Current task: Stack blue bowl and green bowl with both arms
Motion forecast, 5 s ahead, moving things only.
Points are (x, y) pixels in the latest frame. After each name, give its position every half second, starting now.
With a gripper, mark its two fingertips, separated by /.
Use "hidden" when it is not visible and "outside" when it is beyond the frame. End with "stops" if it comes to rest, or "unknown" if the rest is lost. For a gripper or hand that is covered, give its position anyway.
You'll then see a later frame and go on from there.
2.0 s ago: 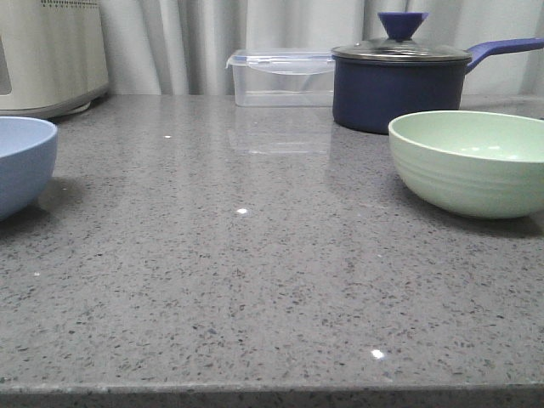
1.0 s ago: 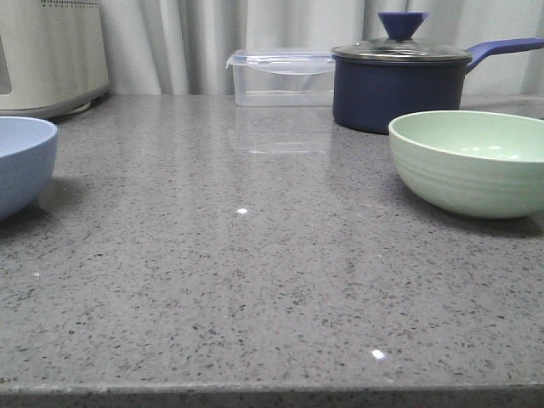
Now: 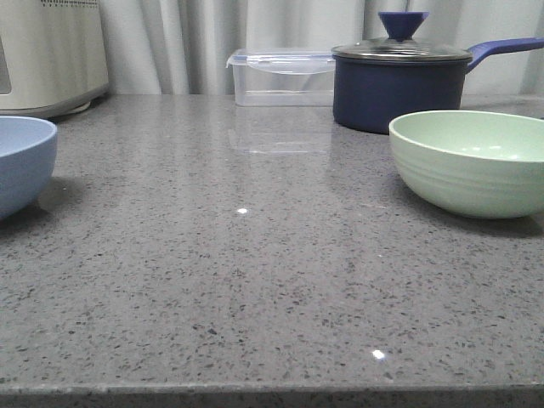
green bowl: (485, 164) (485, 164) (485, 164) (485, 164) (485, 164) (487, 159) (439, 133) (309, 132) (243, 156) (241, 167) (241, 167)
robot's right gripper: outside outside outside outside (535, 107)/outside outside (520, 106)/(523, 106) (349, 108)/(352, 109) (310, 118)/(313, 119) (300, 95)/(324, 100) (356, 47)/(377, 53)

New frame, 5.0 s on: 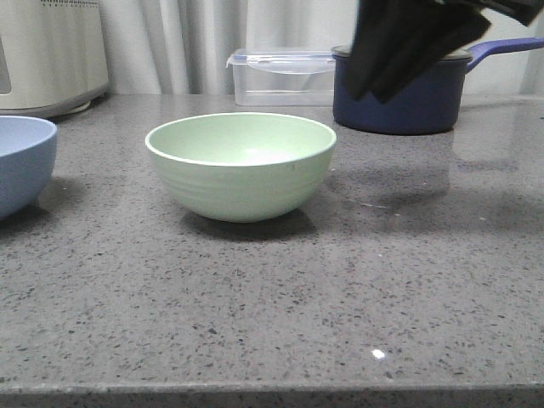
blue bowl: (0, 171) (0, 171) (0, 171) (0, 171) (0, 171) (0, 171) (0, 167) (0, 162) (55, 84) (193, 76) (232, 85)
robot's left gripper: outside outside outside outside outside outside outside outside outside outside (178, 21)/(182, 20)
robot's right gripper: (356, 47)/(377, 53) (380, 107)/(380, 107) (345, 151)/(345, 151) (335, 142)/(335, 142) stops

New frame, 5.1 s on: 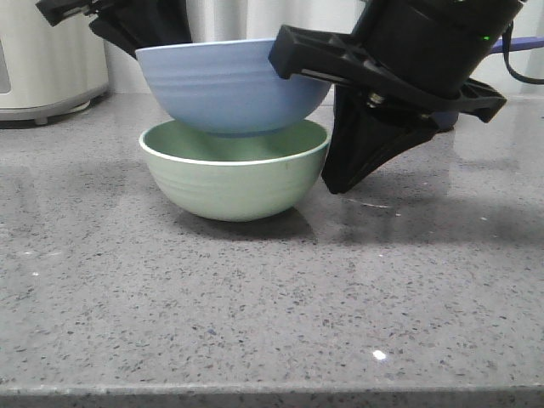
blue bowl: (235, 88) (231, 138) stops
robot's left gripper: (179, 22)/(183, 21) (165, 28)/(195, 19) outside outside outside outside outside outside outside outside outside
robot's right gripper: (334, 141)/(334, 141) (334, 141)/(334, 141) (383, 105)/(383, 105) (527, 84)/(527, 84) outside outside outside stops

